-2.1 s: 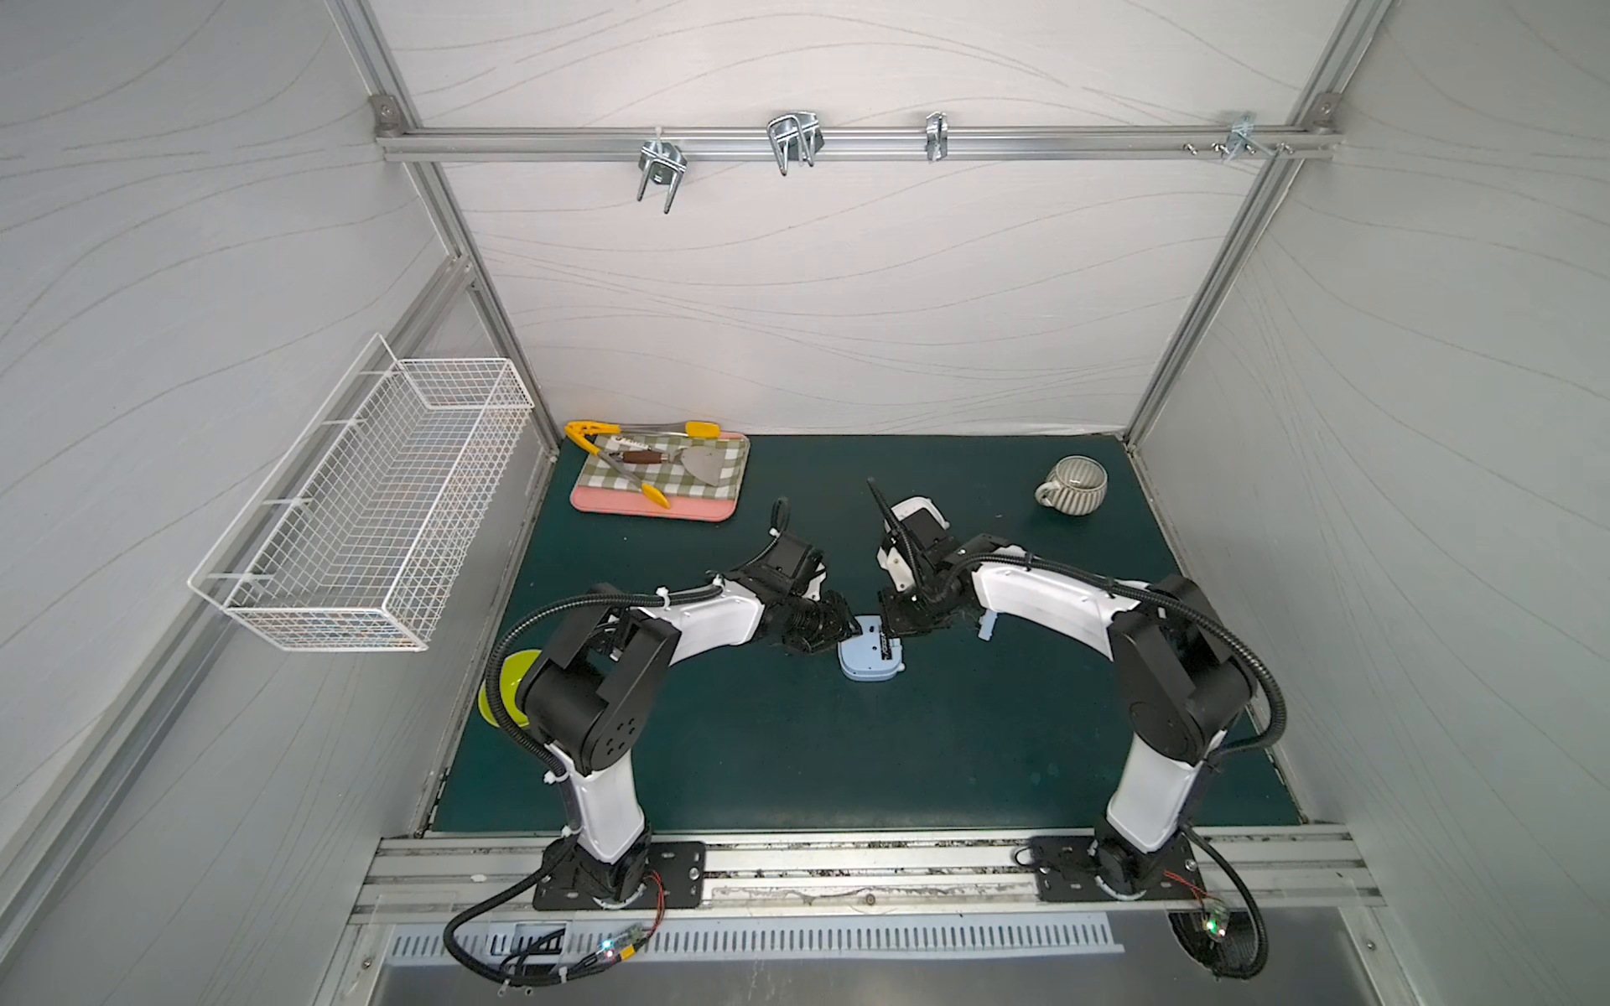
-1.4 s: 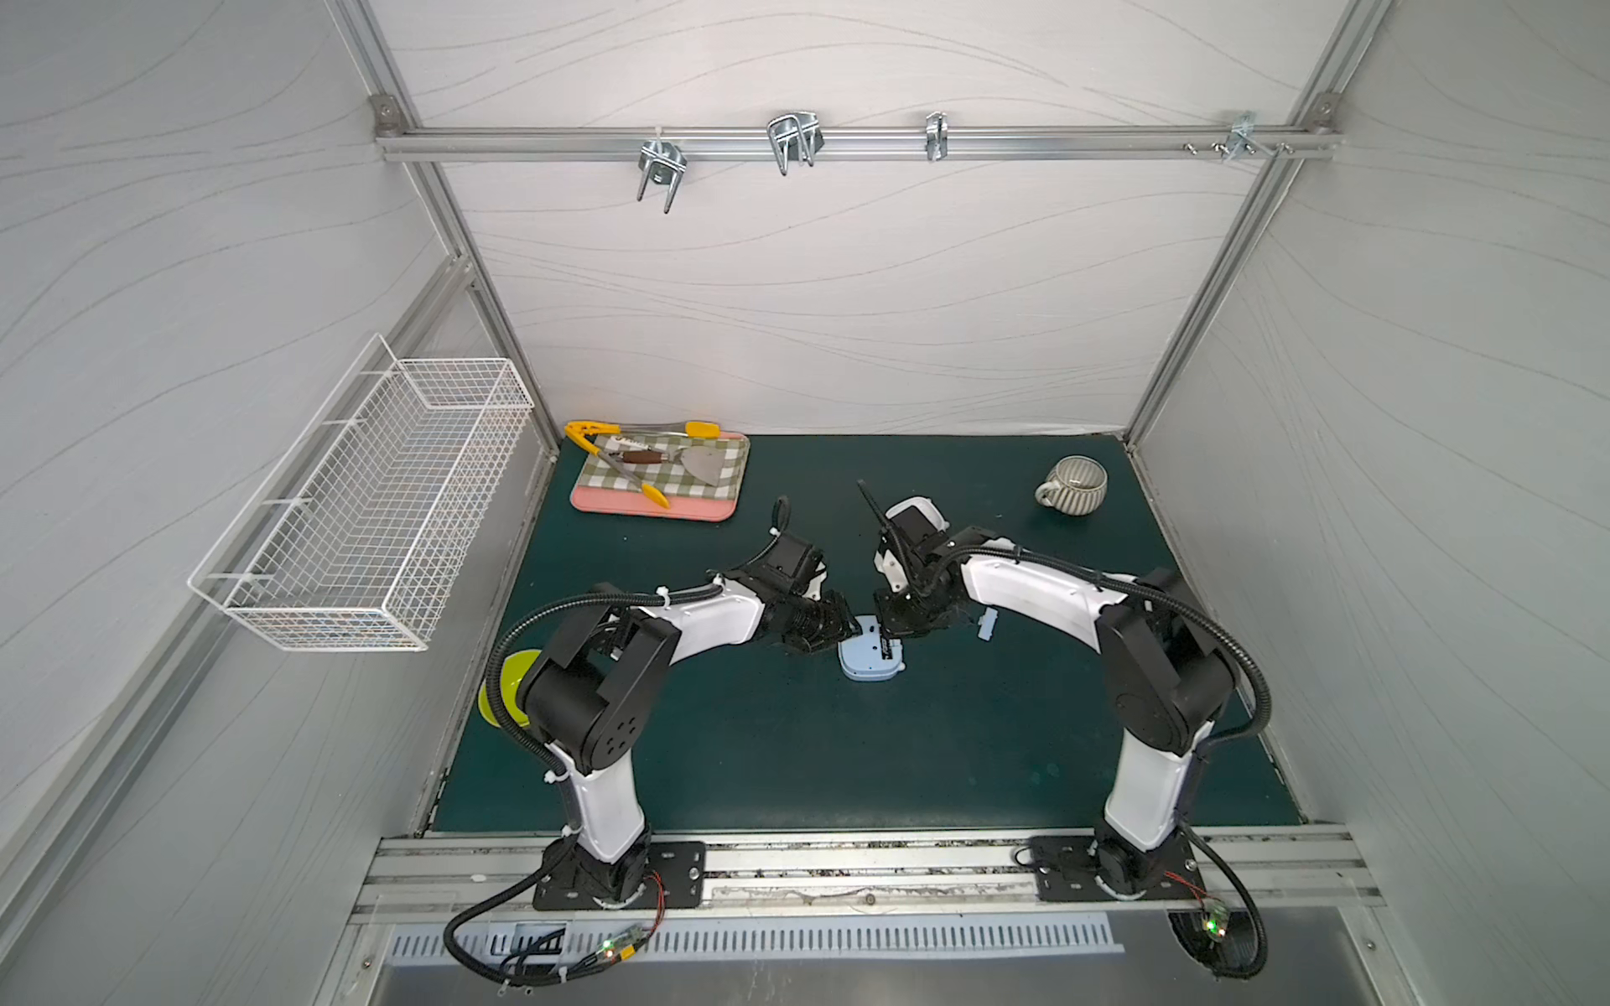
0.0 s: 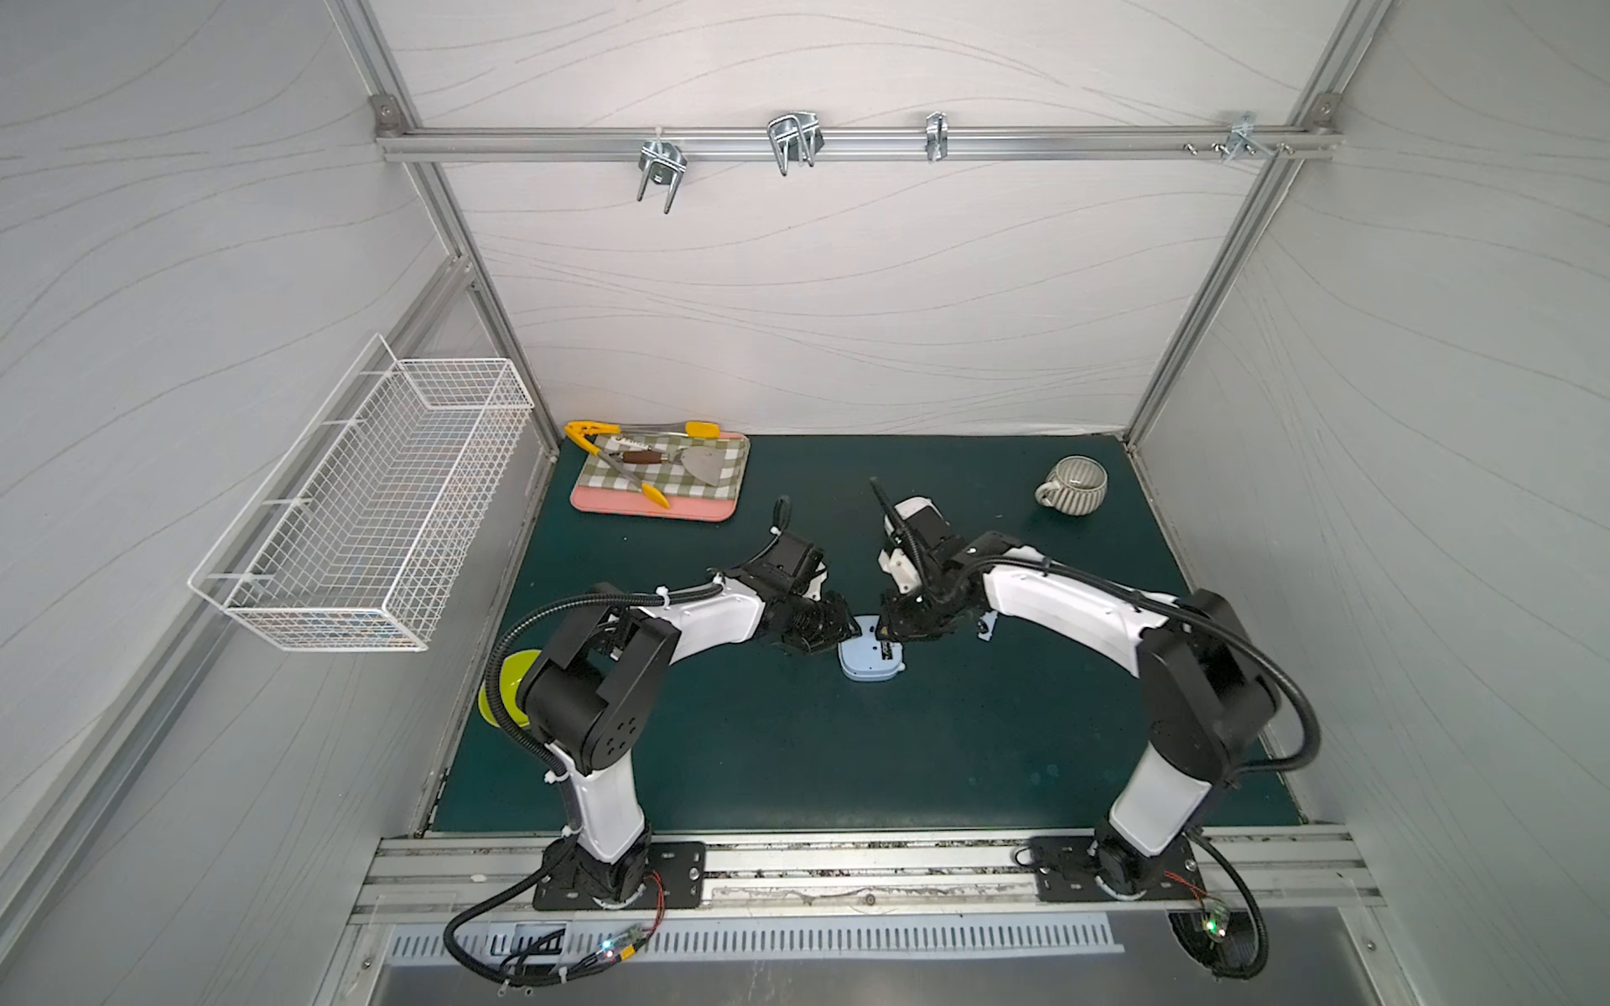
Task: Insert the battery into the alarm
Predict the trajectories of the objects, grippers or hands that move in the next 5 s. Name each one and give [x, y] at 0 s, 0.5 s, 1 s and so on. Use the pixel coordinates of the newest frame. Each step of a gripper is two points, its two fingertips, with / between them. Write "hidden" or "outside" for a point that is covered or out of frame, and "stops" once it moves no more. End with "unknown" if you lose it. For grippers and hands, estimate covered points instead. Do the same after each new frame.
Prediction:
light blue battery cover: [986, 624] [986, 624] [986, 624] [988, 626] [985, 629] [979, 634] [974, 637] [968, 638] [965, 620] [964, 587] [958, 573]
left gripper: [860, 626]/[850, 639] [860, 606]/[853, 621] [860, 594]/[853, 614] [860, 594]/[853, 614] [860, 594]/[853, 614] [860, 595]/[853, 615] [861, 596]/[854, 616] [864, 596]/[857, 616] [891, 591]/[881, 613] [932, 583]/[920, 607] [961, 581]/[951, 604]
right gripper: [878, 634]/[888, 641] [986, 596]/[999, 606] [984, 606]/[999, 614] [976, 610]/[992, 617] [971, 615]/[986, 621] [966, 620]/[981, 626] [962, 624]/[977, 629] [960, 624]/[973, 629] [959, 604]/[970, 611] [961, 572]/[969, 582] [958, 561]/[966, 571]

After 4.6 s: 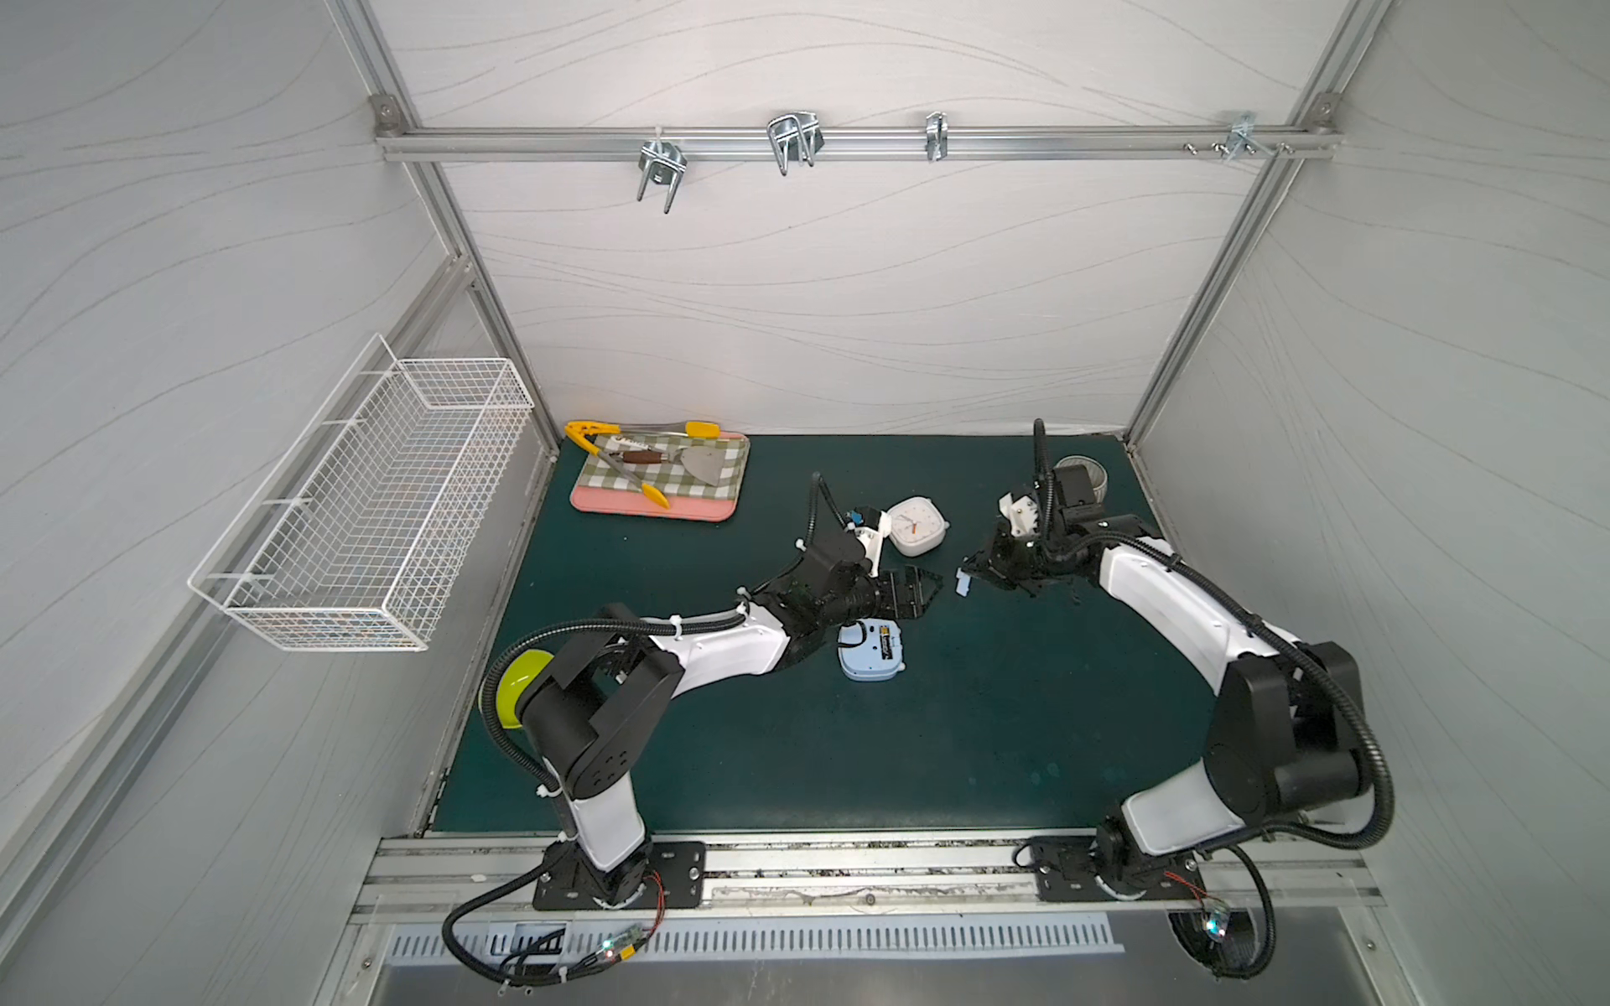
light blue battery cover: [963, 581] [958, 573] [956, 574] [956, 576] hidden hidden [949, 553] [951, 553] [949, 556] [958, 556] [908, 576]
left gripper: [941, 581]/[928, 606] [960, 580]/[950, 603] [958, 579]/[948, 599] [951, 583]/[941, 600] [927, 592]/[917, 608] [921, 608]/[911, 622] [929, 627]/[919, 639] [933, 629]/[923, 641] [934, 630]/[923, 643] [938, 654]/[928, 672] [863, 571]/[853, 583]
right gripper: [961, 566]/[969, 576] [958, 560]/[965, 570] [958, 559]/[963, 569] [958, 558]/[966, 568] [969, 543]/[976, 555] [970, 539]/[976, 550] [964, 544]/[969, 553] [966, 546]/[971, 553] [964, 546]/[969, 553] [974, 543]/[979, 553] [923, 561]/[926, 571]

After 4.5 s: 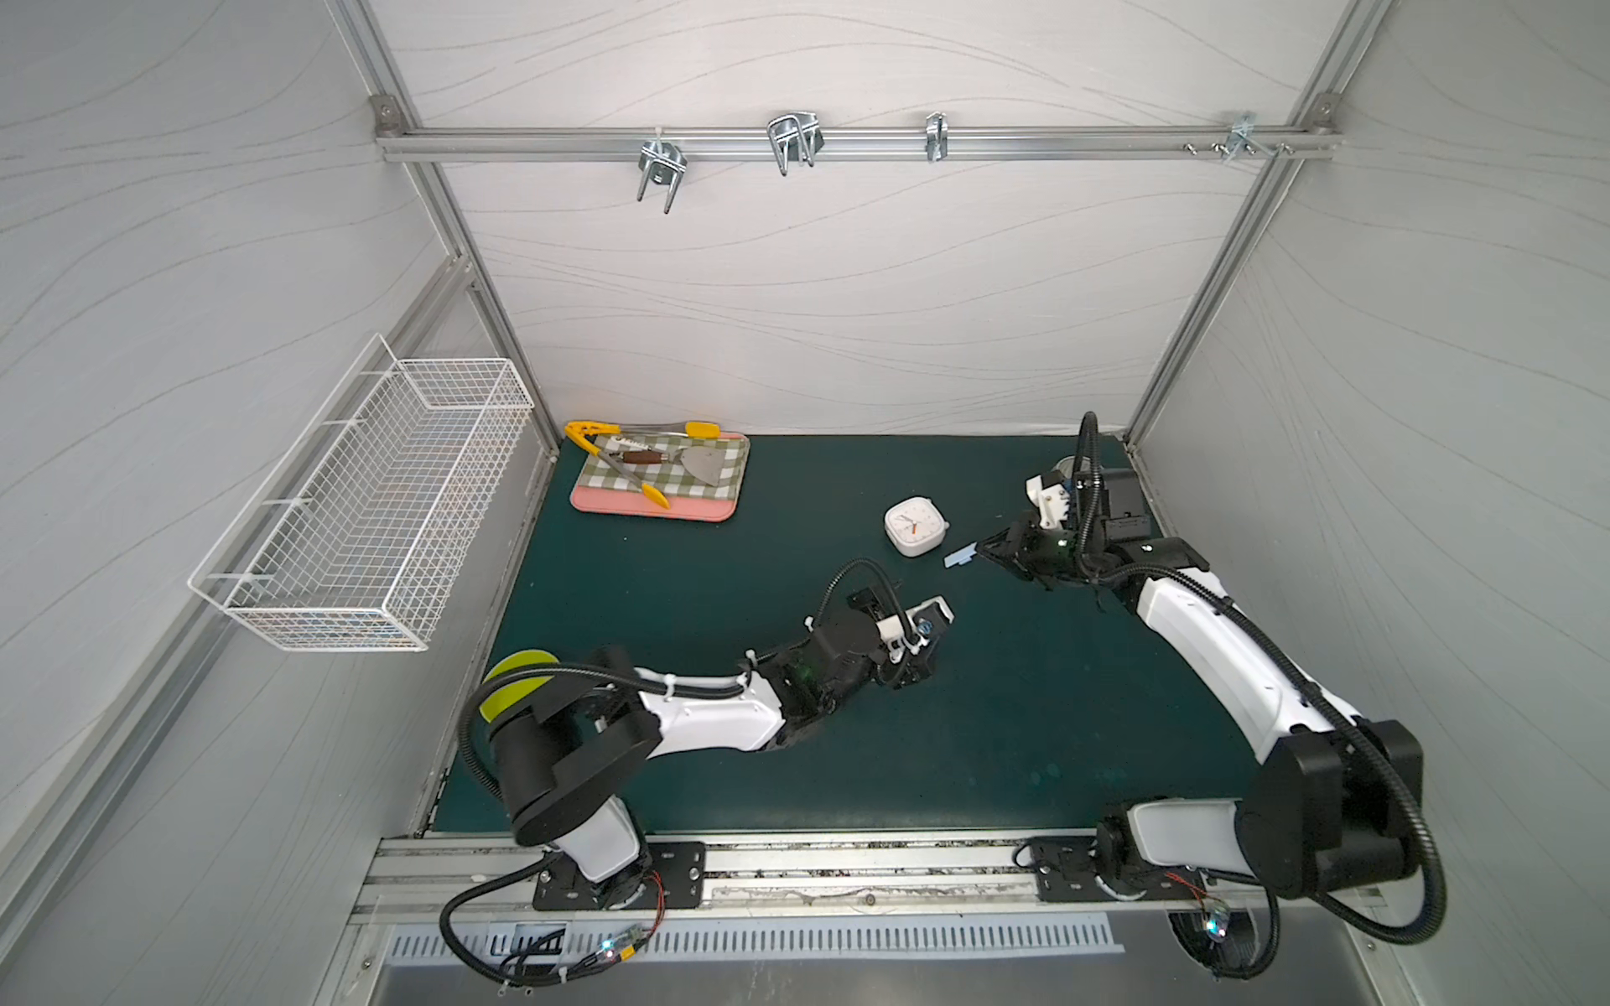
light blue battery cover: [958, 556] [908, 576] [868, 586] [868, 599] [870, 599] [891, 566] [897, 543] stops
left gripper: [938, 654]/[928, 672] [863, 571]/[853, 583] [858, 599]/[855, 609] [860, 614]/[858, 621] [860, 612]/[858, 621] [887, 585]/[882, 595] [895, 562]/[890, 573] stops
right gripper: [974, 543]/[979, 553] [923, 561]/[926, 571] [875, 571]/[881, 581] [875, 583]/[883, 591] [877, 581]/[883, 591] [904, 553]/[907, 563] stops

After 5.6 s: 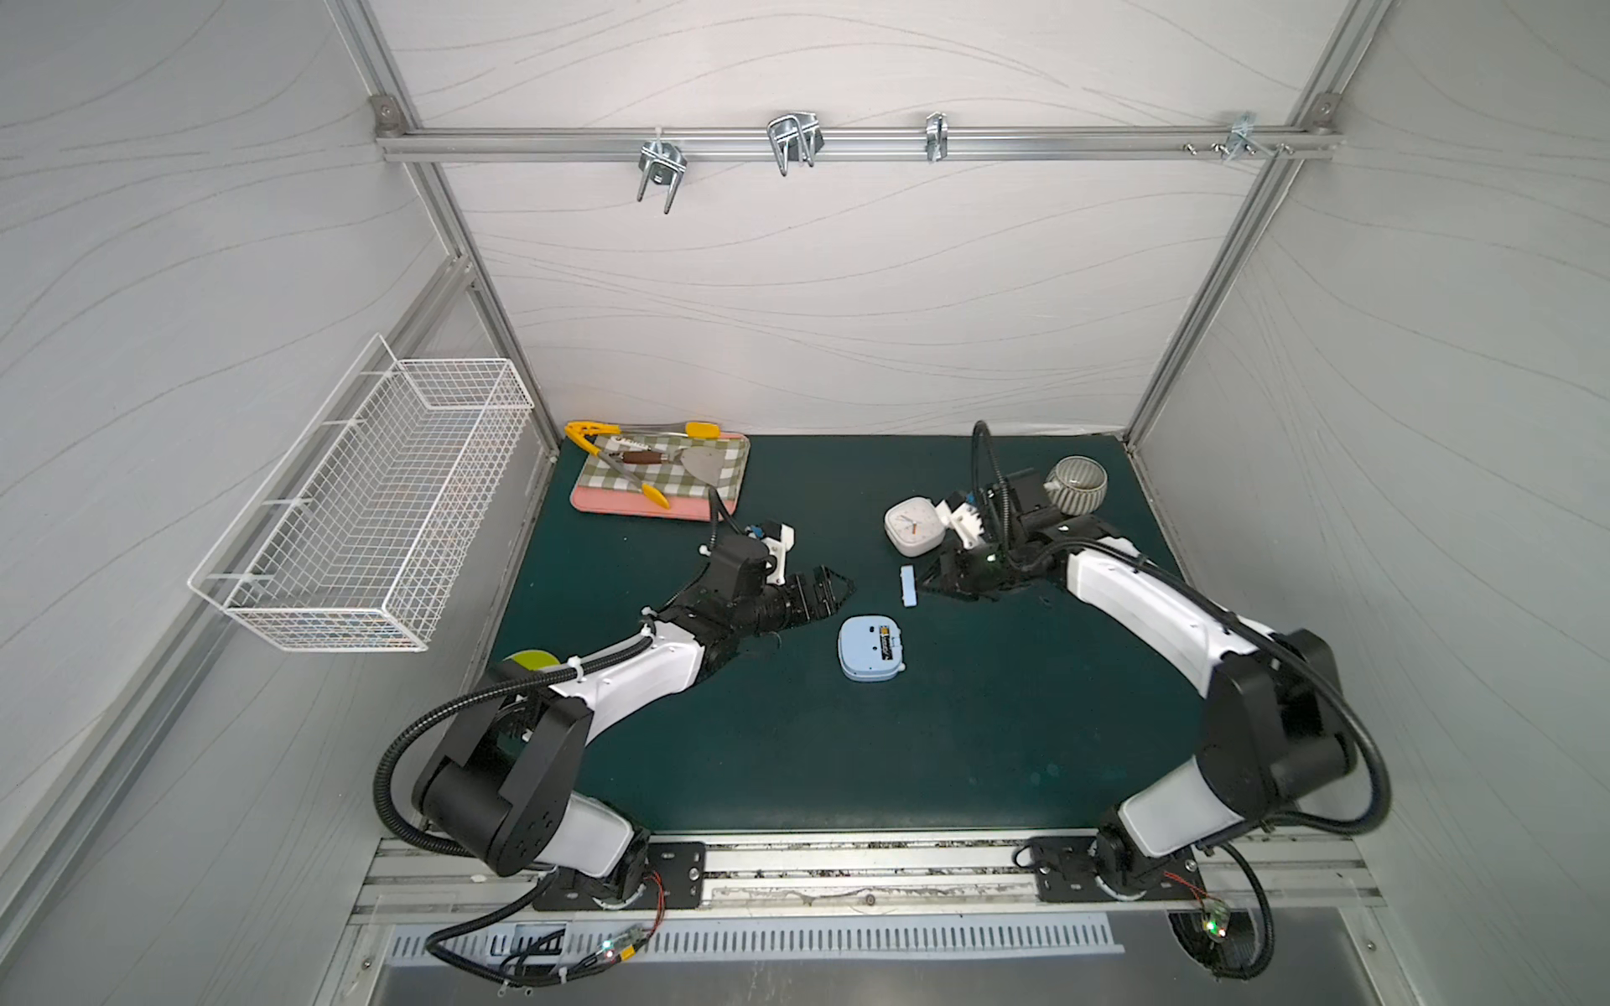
light blue battery cover: [908, 586] [888, 634] stops
left gripper: [853, 583]/[848, 599] [853, 619]/[843, 634] [858, 631]/[848, 646] stops
right gripper: [916, 578]/[918, 589] [898, 624]/[903, 631] [898, 629]/[903, 636] [895, 630]/[900, 638] [892, 631]/[898, 639] [892, 634]/[898, 641] stops

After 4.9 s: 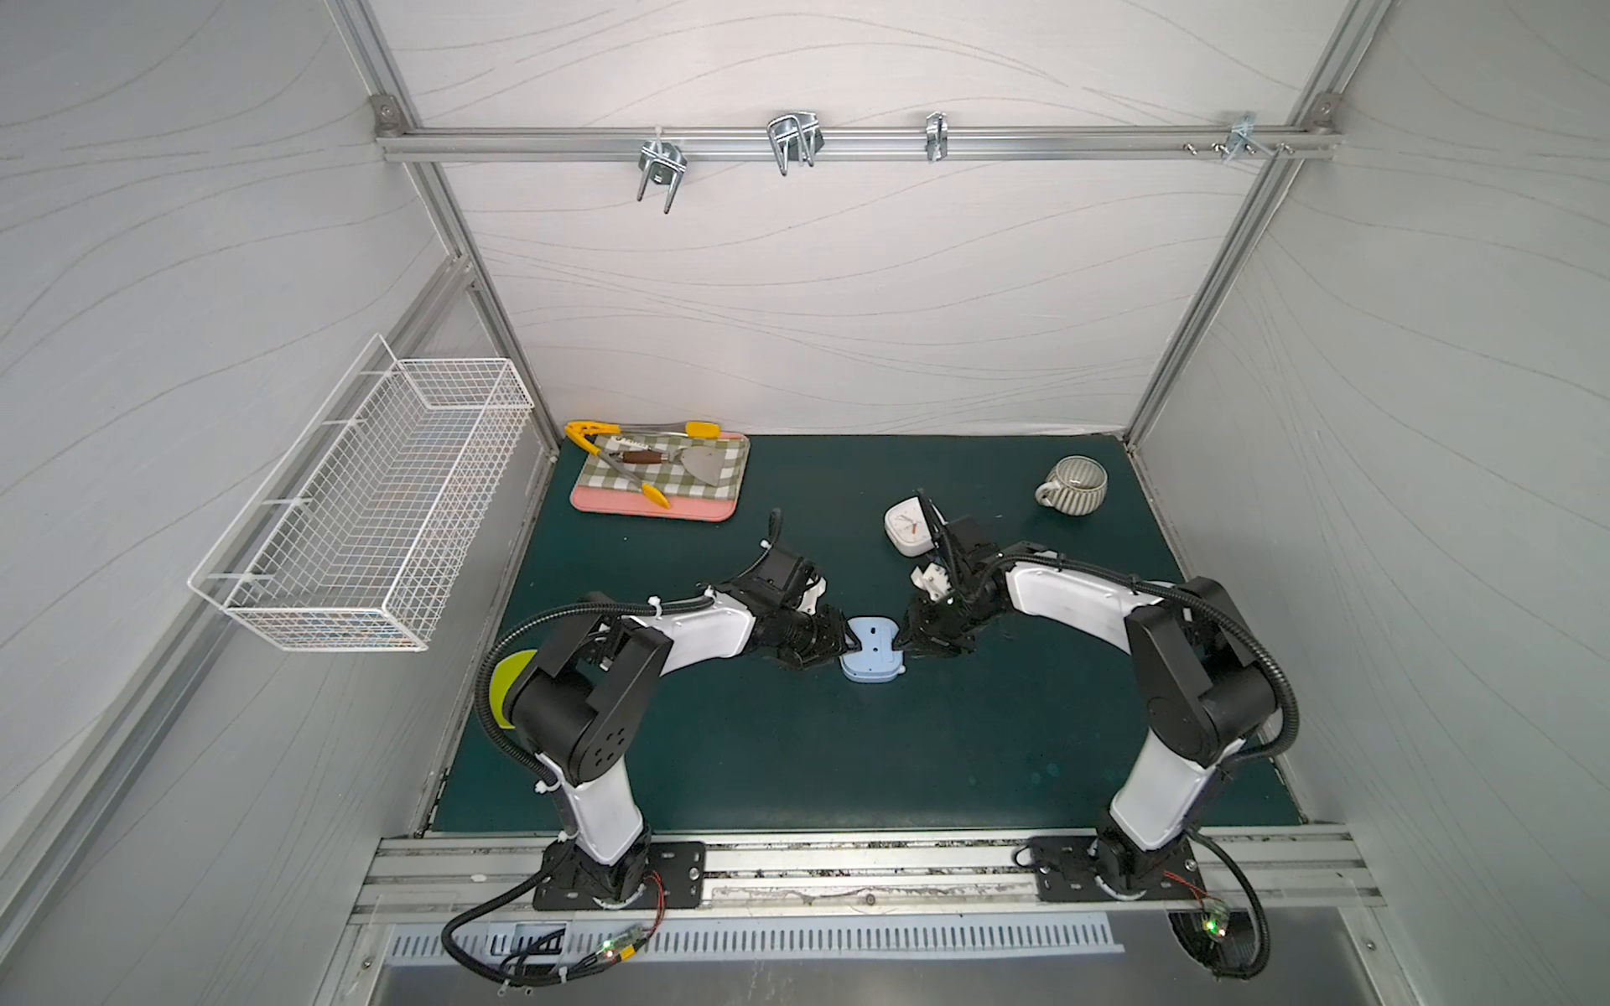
light blue alarm clock: [870, 646] [870, 646] [870, 646] [870, 646] [870, 646] [870, 646] [872, 650] [880, 629] [887, 604] stops
light blue battery cover: [885, 646] [885, 646] [885, 646] [885, 646] [885, 646] [885, 646] [887, 648] [896, 629] [901, 609] stops
left gripper: [860, 639]/[850, 651] [860, 639]/[850, 651] [860, 639]/[850, 651] [810, 599]/[810, 618] [790, 609]/[794, 627] [787, 614]/[792, 631] [787, 614]/[794, 631] [816, 615]/[818, 639] [858, 612]/[852, 640] [881, 607]/[871, 635] [883, 604]/[873, 634]
right gripper: [896, 644]/[903, 651] [890, 642]/[898, 650] [888, 641]/[896, 649] [867, 629]/[881, 632] [845, 642]/[900, 639] [836, 646]/[908, 641] [837, 648]/[908, 643] [853, 622]/[917, 629] [867, 594]/[922, 615] stops

